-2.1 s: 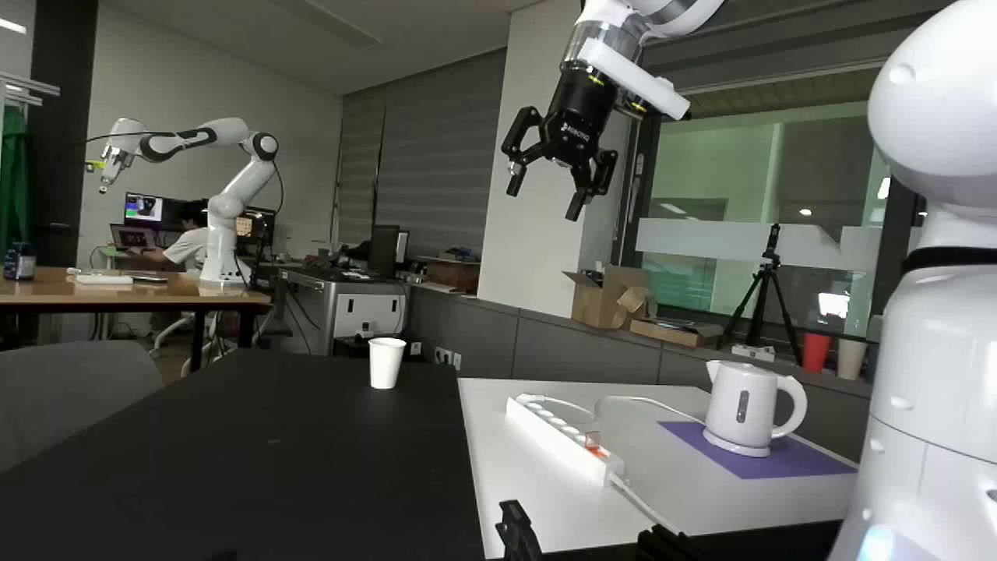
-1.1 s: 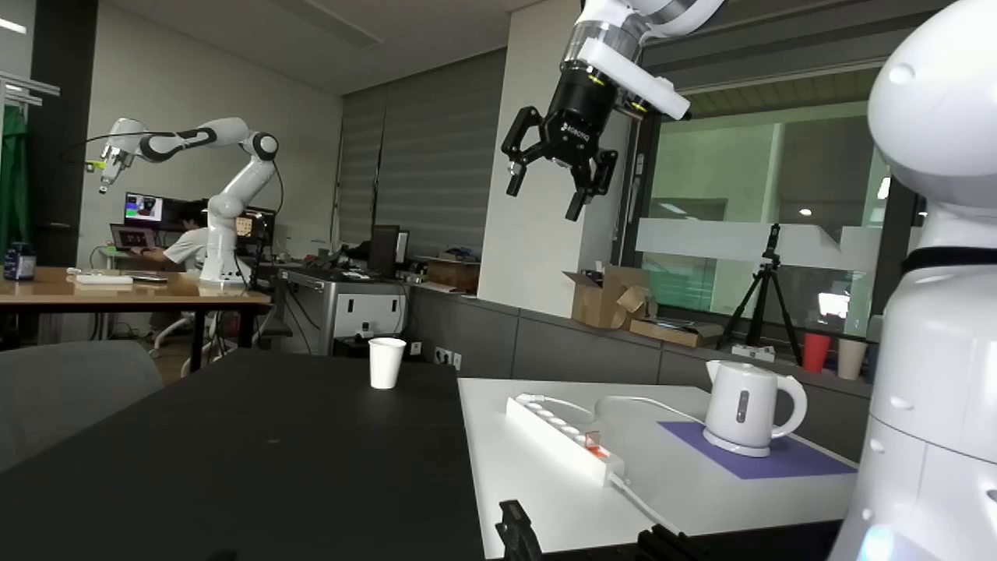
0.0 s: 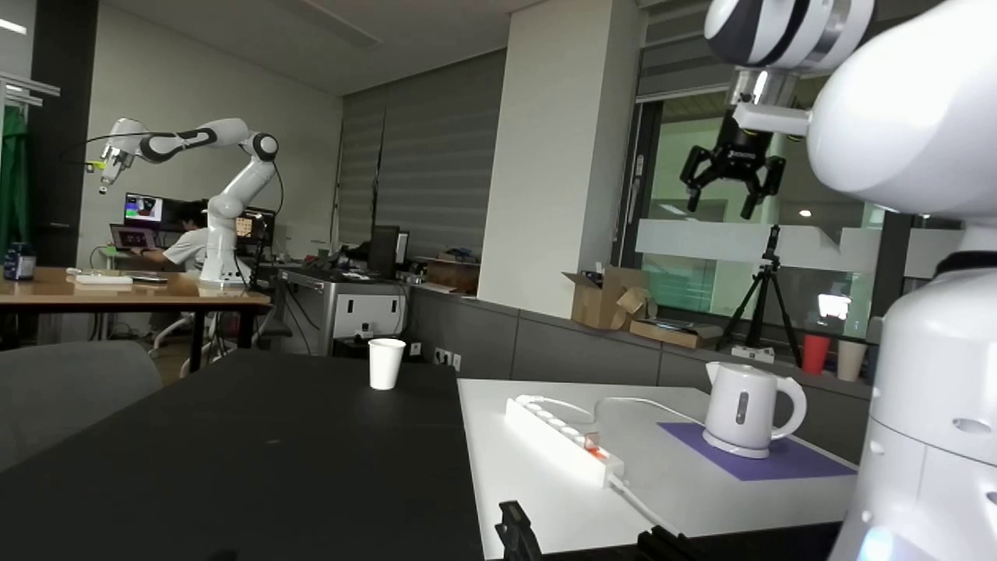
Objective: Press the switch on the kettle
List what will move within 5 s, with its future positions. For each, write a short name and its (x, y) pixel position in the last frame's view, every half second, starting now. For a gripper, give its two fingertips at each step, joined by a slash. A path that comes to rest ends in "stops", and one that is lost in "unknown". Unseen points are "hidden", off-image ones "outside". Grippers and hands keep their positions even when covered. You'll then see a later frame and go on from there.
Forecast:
gripper: (742, 214)/(693, 209) (755, 216)/(705, 210) (755, 216)/(705, 210) (758, 216)/(709, 210) (773, 227)/(727, 224) (800, 231)/(755, 230) (814, 233)/(768, 233) (814, 233)/(768, 234) (814, 233)/(768, 234) (814, 244)/(771, 243) (829, 271)/(805, 270)

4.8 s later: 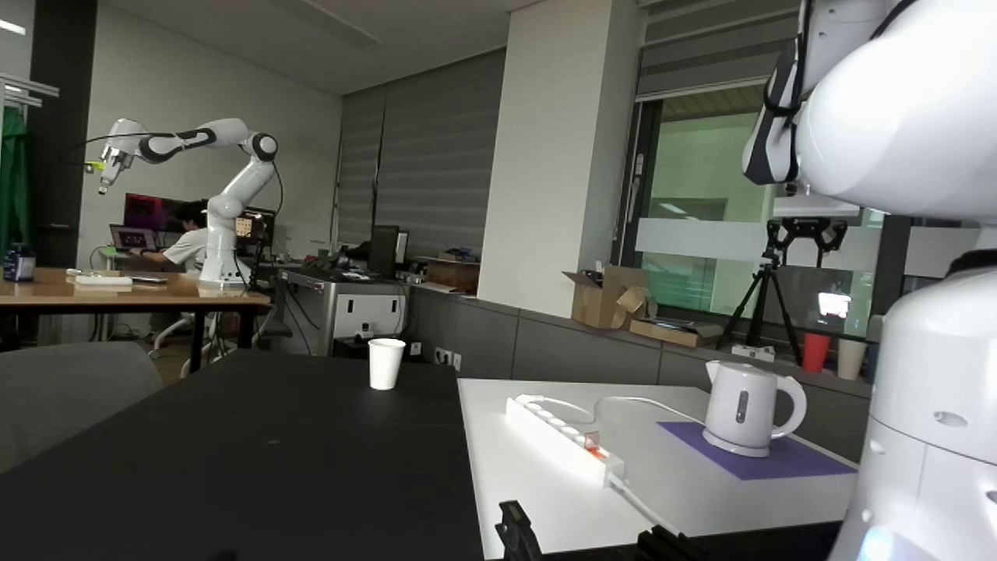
gripper: (820, 263)/(787, 262) (830, 285)/(822, 285) (836, 292)/(836, 292) (839, 297)/(838, 297) (839, 301)/(839, 301) (839, 301)/(839, 301) (835, 321)/(834, 321) (829, 346)/(829, 347) (819, 358)/(818, 359) (808, 367)/(808, 367) (801, 374)/(800, 374)

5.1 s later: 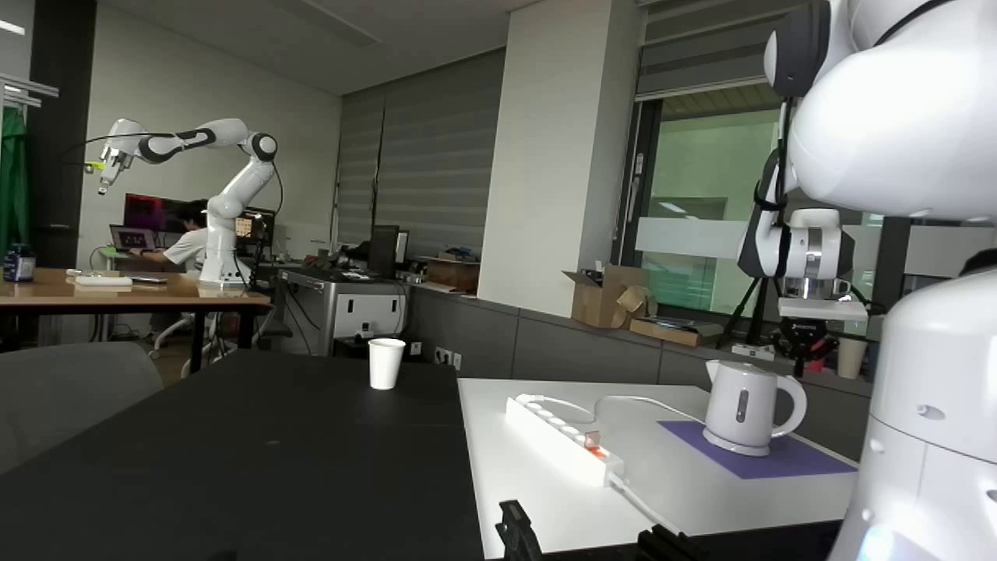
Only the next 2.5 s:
gripper: (800, 375)/(800, 375) (797, 374)/(796, 374) (789, 373)/(789, 373) (790, 356)/(789, 356) (805, 333)/(793, 332) (821, 328)/(786, 329)

